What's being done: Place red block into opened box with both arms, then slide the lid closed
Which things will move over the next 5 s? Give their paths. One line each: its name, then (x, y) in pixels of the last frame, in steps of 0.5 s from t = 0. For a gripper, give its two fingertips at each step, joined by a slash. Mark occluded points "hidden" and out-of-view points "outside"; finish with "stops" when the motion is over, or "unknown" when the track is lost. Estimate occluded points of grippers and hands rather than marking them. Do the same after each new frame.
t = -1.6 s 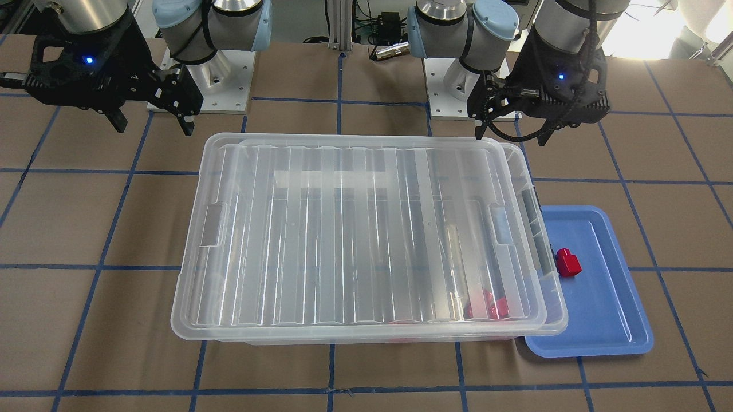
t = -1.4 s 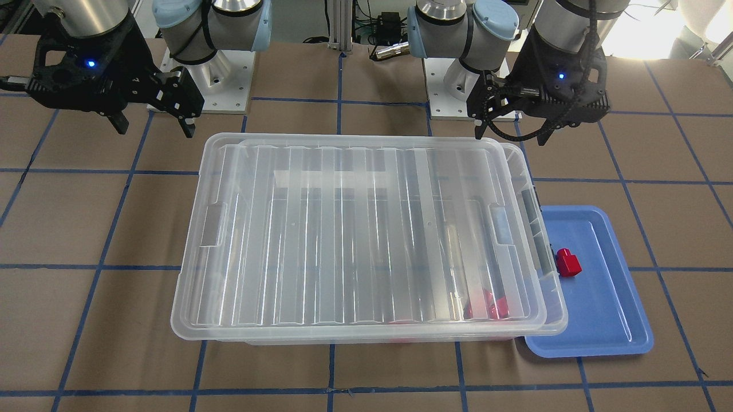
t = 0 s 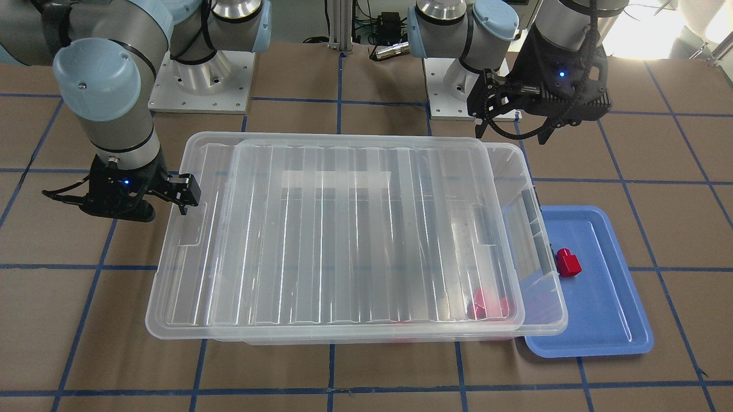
clear plastic lid: (336, 236) (290, 235) (272, 234) (259, 234) (246, 233) stops
red block: (568, 263) (568, 263) (568, 263) (568, 263) (568, 263) (568, 263) (568, 263) (569, 263) (583, 261) (597, 258) (563, 240)
robot's left gripper: (536, 141)/(479, 135) (536, 141)/(479, 135) (544, 141)/(487, 136) (594, 148)/(539, 146) (651, 181)/(602, 180) (640, 232)/(597, 232) (615, 252)/(575, 252) (594, 260)/(558, 260) (585, 266)/(561, 267) (594, 264)/(580, 265) (606, 234)/(589, 234)
robot's right gripper: (182, 209)/(129, 203) (139, 210)/(84, 201) (105, 208)/(50, 199) (98, 207)/(42, 197) (110, 189)/(53, 181) (174, 140)/(116, 133) (210, 129)/(153, 124) stops

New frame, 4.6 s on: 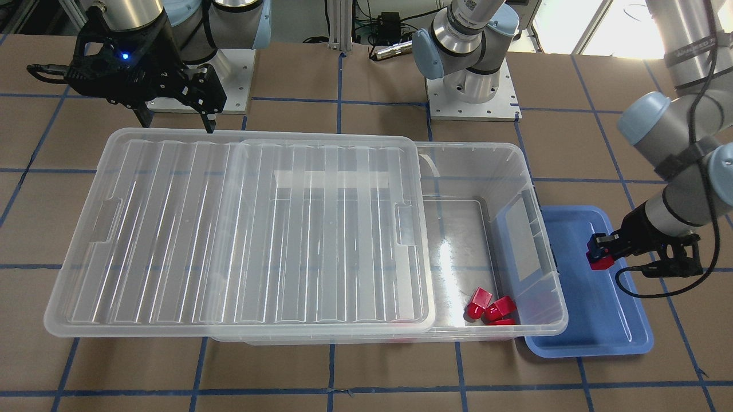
clear plastic lid: (245, 233) (245, 233) (245, 233) (245, 233) (245, 233) (245, 233) (245, 233) (253, 234) (282, 235) (334, 236) (353, 236)
red block: (600, 257) (552, 234) (509, 219) (481, 223) (471, 226) (465, 228) (459, 230) stops
robot's left gripper: (603, 259)/(588, 260) (586, 229)/(567, 229) (510, 216)/(492, 215) (486, 223)/(470, 224) (475, 227)/(460, 228) (470, 227)/(456, 227) (490, 226)/(451, 227) (505, 199)/(458, 201) (516, 156)/(460, 154) (523, 147)/(465, 141) (525, 144)/(467, 139)
robot's right gripper: (209, 129)/(151, 124) (209, 129)/(151, 124) (208, 129)/(150, 124) (163, 133)/(102, 128) (56, 137)/outside (55, 176)/outside (81, 191)/(30, 191) (88, 193)/(39, 192) (120, 197)/(73, 195) (170, 199)/(122, 196) (197, 197)/(149, 197)

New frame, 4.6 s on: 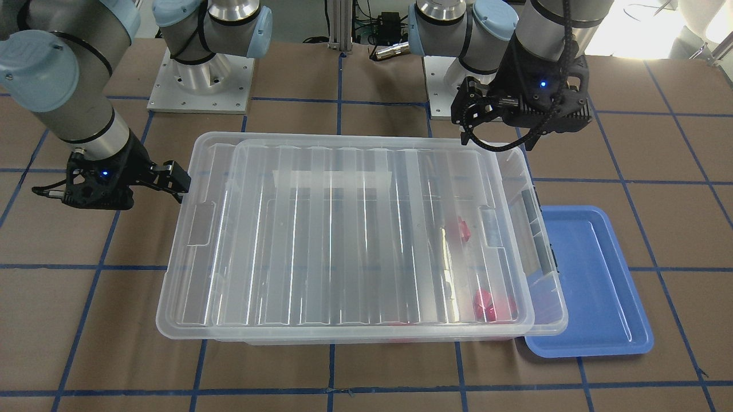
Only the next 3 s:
clear plastic lid: (346, 236) (356, 236) (366, 236) stops
robot's right gripper: (180, 198)/(132, 197) (200, 197)/(152, 198) (184, 194)/(130, 194) (196, 149)/(133, 146) (209, 143)/(146, 140) stops

